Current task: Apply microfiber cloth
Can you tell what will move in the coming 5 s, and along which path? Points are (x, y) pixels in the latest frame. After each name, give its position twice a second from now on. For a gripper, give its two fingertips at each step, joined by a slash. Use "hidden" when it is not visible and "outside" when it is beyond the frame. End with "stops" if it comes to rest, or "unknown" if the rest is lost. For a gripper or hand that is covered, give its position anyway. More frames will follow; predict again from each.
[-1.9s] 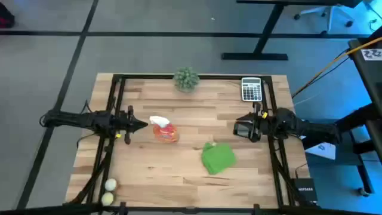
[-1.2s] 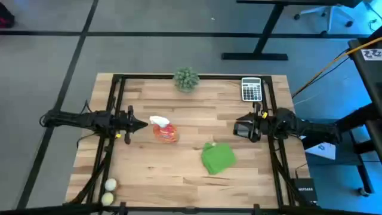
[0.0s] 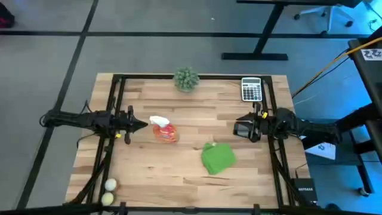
left gripper: (148, 125)/(148, 124) (148, 125)/(148, 124) (148, 125)/(148, 124) (148, 125)/(148, 124) (148, 125)/(148, 124) (148, 121)/(148, 120) (147, 115)/(147, 114) (148, 113)/(148, 112) (150, 118)/(150, 117) (152, 130)/(152, 129) (161, 146)/(161, 145)
right gripper: (236, 120)/(236, 119) (236, 120)/(236, 119) (236, 120)/(236, 119) (236, 118)/(236, 116) (236, 116)/(236, 113) (236, 115)/(237, 112) (236, 114)/(237, 111) (236, 112)/(237, 110) (239, 127)/(239, 120) (241, 136)/(241, 126) (244, 137)/(244, 125)

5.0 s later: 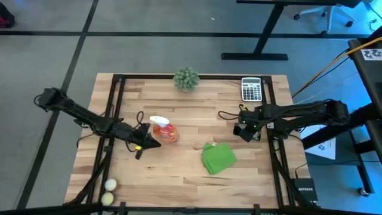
black smartphone: (247, 131) (238, 131) (222, 129) (206, 127) (206, 127) (206, 127) (207, 126) (208, 125) (210, 124) (208, 122) (207, 122)
orange spray bottle: (165, 130) (167, 118) (170, 110) (171, 107) (173, 104) (174, 102) (175, 100) stops
left gripper: (161, 146)/(161, 145) (167, 130)/(167, 128) (173, 122)/(173, 121) (180, 125)/(180, 124) (182, 126)/(182, 125) (185, 127)/(185, 126) (188, 128)/(188, 127) (192, 128)/(192, 127) (196, 128)/(196, 127) (196, 131)/(196, 130) (193, 131)/(193, 130)
right gripper: (244, 137)/(244, 125) (238, 136)/(239, 125) (227, 134)/(228, 125) (216, 132)/(216, 125) (217, 131)/(217, 125) (219, 130)/(218, 125) (219, 129)/(218, 125) (218, 129)/(217, 124) (216, 128)/(215, 124) (214, 125)/(214, 122) (212, 124)/(212, 121)

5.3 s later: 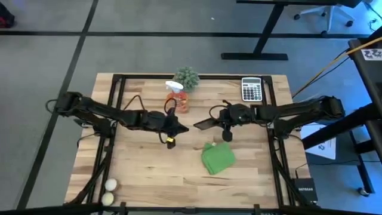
black smartphone: (207, 124) (205, 123) (204, 124) (204, 125) (204, 125) (204, 126) (201, 127) (192, 123) (166, 120) (153, 111) (154, 100)
left gripper: (189, 130)/(189, 129) (192, 130)/(192, 125) (196, 133)/(195, 125) (202, 135)/(200, 125) (202, 133)/(201, 125) (201, 130)/(200, 124) (200, 128)/(199, 125) (195, 128)/(194, 125) (169, 125)/(168, 122) (157, 116)/(155, 113) (158, 105)/(156, 103)
right gripper: (211, 124)/(210, 121) (210, 124)/(209, 121) (209, 124)/(209, 121) (210, 124)/(209, 121) (210, 125)/(209, 122) (208, 126)/(208, 121) (204, 129)/(203, 119) (204, 122)/(204, 112) (205, 110)/(206, 98) (192, 103)/(194, 92) (183, 107)/(183, 97)

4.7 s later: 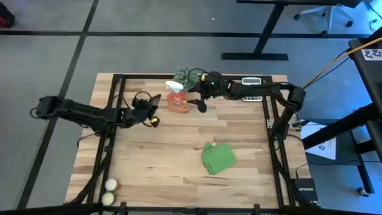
black smartphone: (152, 105) (156, 101) (162, 109) (164, 118) stops
orange spray bottle: (177, 99) (173, 105) (173, 119) (181, 126) (178, 127) stops
left gripper: (156, 109)/(153, 107) (161, 105)/(158, 103) (166, 113)/(164, 110) (168, 123)/(167, 120) stops
right gripper: (186, 102)/(187, 91) (182, 114)/(181, 103) (183, 131)/(181, 120) (193, 132)/(191, 121) (188, 139)/(186, 127) (188, 139)/(186, 127) (191, 134)/(189, 121) (193, 130)/(192, 115) (195, 130)/(194, 114) (198, 131)/(196, 114) (199, 127)/(196, 111)

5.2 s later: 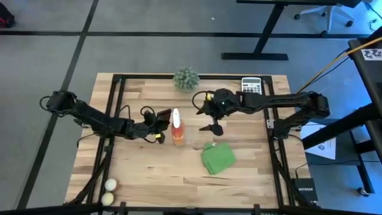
black smartphone: (162, 118) (159, 115) (157, 109) (159, 105) (163, 103) (164, 103) (164, 106) (165, 109) (165, 109) (163, 107) (159, 110)
left gripper: (167, 122)/(165, 120) (167, 119)/(165, 117) (165, 113)/(163, 111) (167, 109)/(165, 107) (170, 106)/(169, 104) (172, 106)/(170, 104) (173, 109)/(171, 108) (173, 112)/(171, 110) (173, 112)/(171, 110) (170, 110)/(169, 109) (166, 113)/(165, 111)
right gripper: (199, 130)/(196, 114) (189, 124)/(188, 107) (181, 124)/(183, 107) (177, 129)/(178, 112) (170, 132)/(172, 114) (170, 135)/(171, 116) (171, 137)/(171, 118) (172, 135)/(171, 118) (172, 131)/(172, 117) (176, 128)/(175, 113) (189, 124)/(188, 109)

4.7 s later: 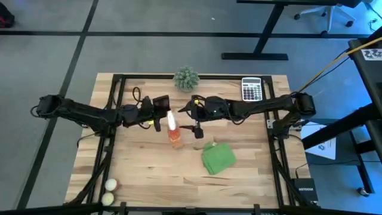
black smartphone: (161, 106) (157, 112) (156, 133) (162, 153) (168, 162) (169, 164) (170, 168) (171, 173) (172, 179) (181, 176) (183, 176)
left gripper: (169, 109)/(167, 107) (165, 115)/(164, 113) (163, 137)/(162, 135) (167, 158)/(168, 156) (173, 168)/(173, 166) (174, 170)/(175, 168) (174, 173)/(175, 171) (172, 176)/(173, 174) (171, 180)/(171, 178) (174, 183)/(175, 181) (172, 185)/(173, 183)
right gripper: (178, 127)/(177, 112) (196, 122)/(195, 107) (212, 151)/(206, 127) (218, 164)/(208, 141) (216, 163)/(207, 145) (214, 159)/(207, 145) (213, 157)/(207, 146) (212, 155)/(208, 147) stops

